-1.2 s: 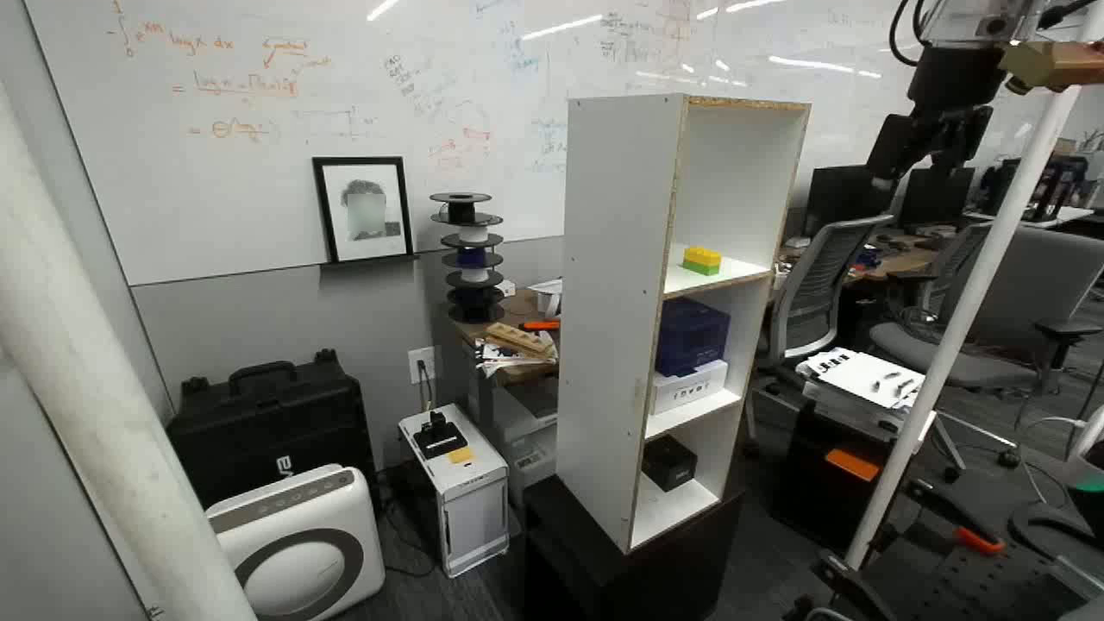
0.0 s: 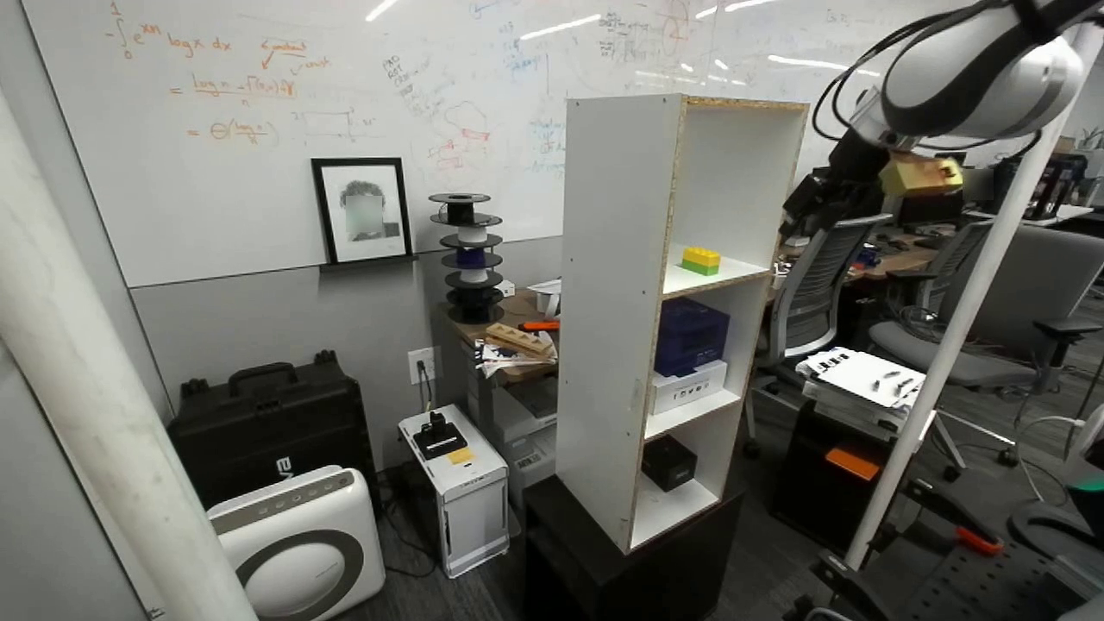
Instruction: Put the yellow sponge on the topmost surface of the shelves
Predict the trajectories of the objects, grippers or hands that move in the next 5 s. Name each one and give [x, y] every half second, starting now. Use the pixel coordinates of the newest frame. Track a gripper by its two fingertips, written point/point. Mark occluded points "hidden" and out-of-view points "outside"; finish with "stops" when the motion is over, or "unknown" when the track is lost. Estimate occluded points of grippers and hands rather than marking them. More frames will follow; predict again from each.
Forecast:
yellow and green sponge: [700, 260] [700, 260] [702, 260] [735, 263] [781, 263] [833, 217] [831, 87] [804, 42] [786, 47] [753, 59] [696, 85]
gripper: [820, 230]/[784, 237] [748, 266]/[711, 270] [720, 261]/[694, 262] [726, 268]/[712, 269] [792, 277]/[777, 278] [849, 234]/[830, 233] [849, 68]/[829, 61] [814, 55]/[795, 49] [811, 32]/[793, 26] [755, 81]/[737, 75] [700, 99]/[682, 93]

